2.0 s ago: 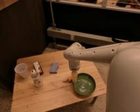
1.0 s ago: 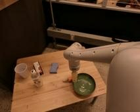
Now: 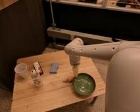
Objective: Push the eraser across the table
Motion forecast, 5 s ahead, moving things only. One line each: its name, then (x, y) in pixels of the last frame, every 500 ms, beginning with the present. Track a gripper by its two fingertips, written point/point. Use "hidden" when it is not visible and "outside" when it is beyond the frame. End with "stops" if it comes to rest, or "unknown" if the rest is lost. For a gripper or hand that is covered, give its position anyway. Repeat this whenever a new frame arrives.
robot's right gripper: (74, 75)/(73, 62) (72, 61)/(67, 49) (65, 58)/(59, 47) (62, 59)/(56, 48) (57, 56)/(54, 51) (42, 58)/(42, 57) (37, 61)/(37, 60) (36, 64)/(35, 63) (36, 67)/(35, 66) (31, 69)/(30, 68) (32, 71)/(31, 71)

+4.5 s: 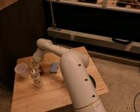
white and dark red box: (38, 69) (39, 69) (39, 69) (42, 68) (45, 67) (48, 66) (52, 65) (56, 65) (59, 64) (63, 64) (66, 64)
blue eraser: (54, 68) (54, 68) (54, 68) (55, 68) (56, 67) (56, 67) (61, 65) (64, 65) (67, 64) (71, 64) (73, 64)
robot's right gripper: (31, 69)/(30, 68) (32, 71)/(31, 71) (32, 69)/(31, 69) (30, 68)/(30, 68) (34, 67)/(34, 66) (42, 65)/(41, 65) (46, 64)/(46, 64) (50, 62)/(50, 61) (54, 61)/(54, 61) (58, 63)/(58, 62) (61, 63)/(60, 62)

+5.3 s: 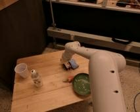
white and dark red box: (66, 64) (67, 64) (66, 63) (67, 63) (67, 63) (68, 63) (68, 63) (68, 63) (70, 63) (74, 63) (77, 63)
blue eraser: (74, 64) (74, 64) (74, 64) (75, 64) (75, 64) (75, 64) (75, 64) (75, 64) (77, 63) (81, 63) (84, 64)
robot's right gripper: (61, 62)/(61, 61) (62, 61)/(62, 61) (62, 61)/(61, 60) (66, 60)/(65, 59) (62, 59)/(62, 59) (55, 62)/(54, 61) (58, 63)/(57, 63) (60, 62)/(60, 62) (63, 61)/(63, 60) (69, 61)/(69, 61) (72, 60)/(72, 60)

